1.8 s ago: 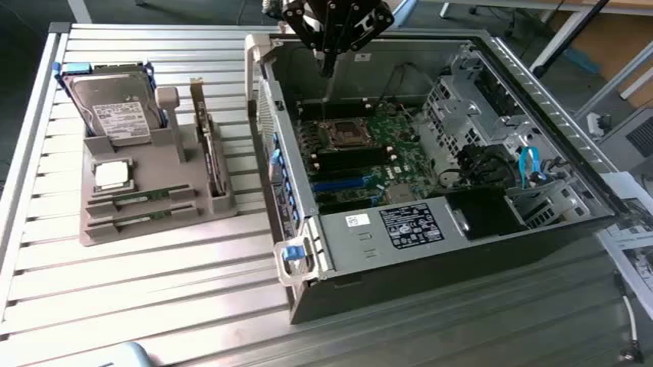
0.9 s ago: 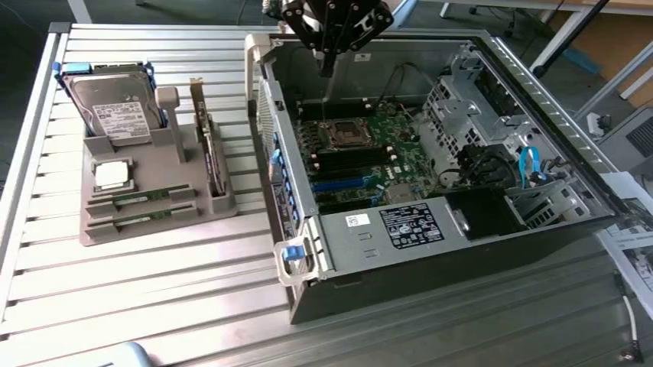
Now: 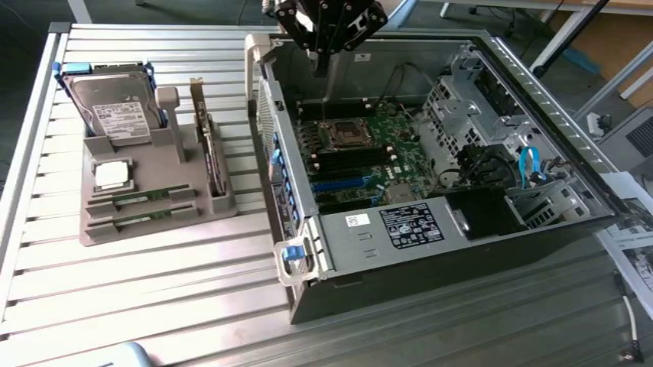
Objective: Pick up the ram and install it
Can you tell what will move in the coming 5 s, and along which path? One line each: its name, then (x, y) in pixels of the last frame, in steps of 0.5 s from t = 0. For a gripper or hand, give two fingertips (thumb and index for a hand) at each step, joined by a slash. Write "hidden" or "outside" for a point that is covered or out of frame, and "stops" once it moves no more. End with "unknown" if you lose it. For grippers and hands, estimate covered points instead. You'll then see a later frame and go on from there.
black robot gripper: (317, 75)/(323, 75) (310, 76)/(316, 76) (303, 76)/(309, 76) (298, 76)/(304, 76) (292, 77)/(298, 77) (286, 77)/(292, 77) (280, 77)/(286, 77) (274, 78)/(280, 78) (268, 78)/(274, 78) (260, 79)/(266, 79) (252, 79)/(258, 79)
human hand: outside outside outside outside outside outside outside outside (477, 365)/(497, 361) (463, 365)/(483, 361) (464, 365)/(485, 357)

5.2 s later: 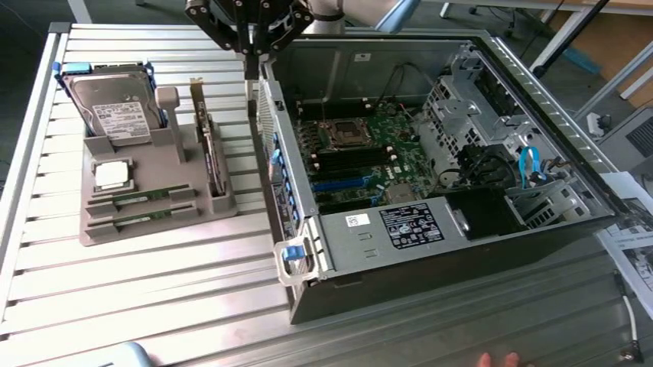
black robot gripper: (249, 79)/(255, 79) (239, 79)/(246, 79) (229, 80)/(235, 80) (215, 80)/(222, 80) (201, 81)/(208, 81) (188, 82)/(195, 82) (173, 82)/(180, 82) (158, 82)/(166, 82) (138, 84)/(146, 83) (119, 85)/(129, 84) (117, 85)/(126, 84)

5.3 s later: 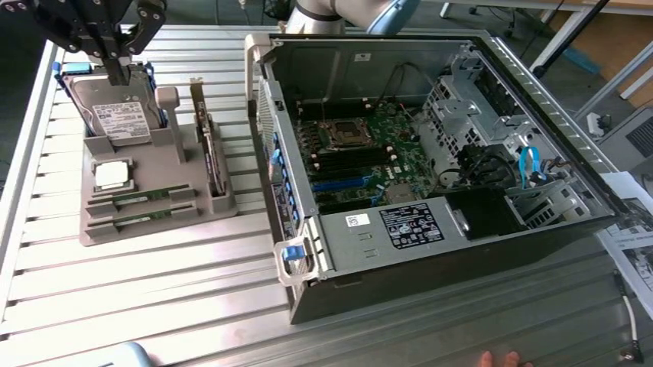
black robot gripper: (115, 85)/(124, 85) (115, 88)/(124, 88) (115, 90)/(124, 90) (114, 93)/(123, 93) (114, 97)/(123, 96) (113, 100)/(123, 99) stops

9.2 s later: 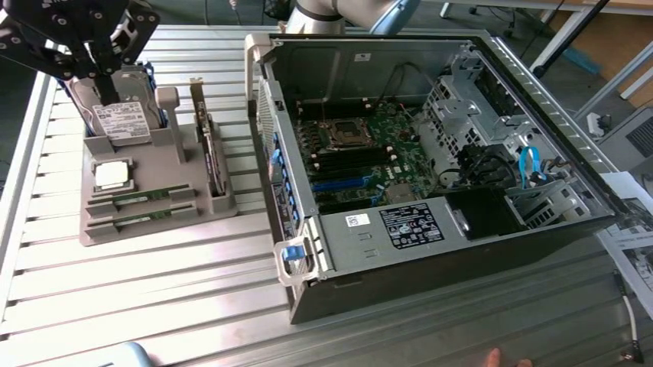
black robot gripper: (106, 105)/(115, 103) (104, 105)/(113, 103) (103, 106)/(111, 103) (101, 106)/(109, 103) (99, 106)/(107, 103) (97, 107)/(105, 103) (96, 107)/(104, 103) (95, 107)/(103, 103) (93, 108)/(101, 104) (89, 105)/(97, 101) (86, 104)/(94, 100)

